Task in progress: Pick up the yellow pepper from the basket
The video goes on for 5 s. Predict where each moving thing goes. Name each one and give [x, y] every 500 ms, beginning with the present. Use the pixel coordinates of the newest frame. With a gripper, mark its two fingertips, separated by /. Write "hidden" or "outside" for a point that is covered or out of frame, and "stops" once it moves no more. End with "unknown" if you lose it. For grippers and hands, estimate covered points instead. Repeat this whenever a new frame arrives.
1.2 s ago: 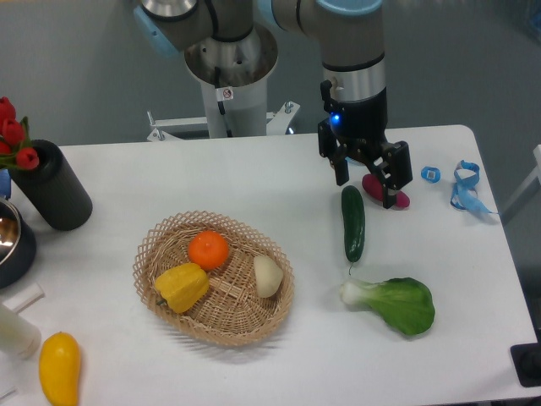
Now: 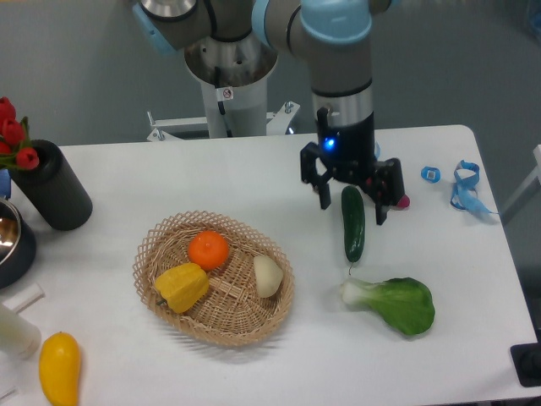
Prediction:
yellow bell pepper: [182, 287] [182, 287] [182, 287] [182, 287] [182, 287] [182, 287] [182, 287] [181, 290] [179, 294] [186, 301] [193, 314]
gripper: [379, 219]/[328, 206] [341, 264]/[289, 250] [300, 278]/[248, 265] [251, 285]/[207, 264] [214, 293]/[184, 262] [203, 292]/[175, 261] [195, 293]/[168, 263] [191, 294]/[175, 277] [183, 293]/[180, 289] [194, 299]/[188, 296] [201, 316]/[194, 313]

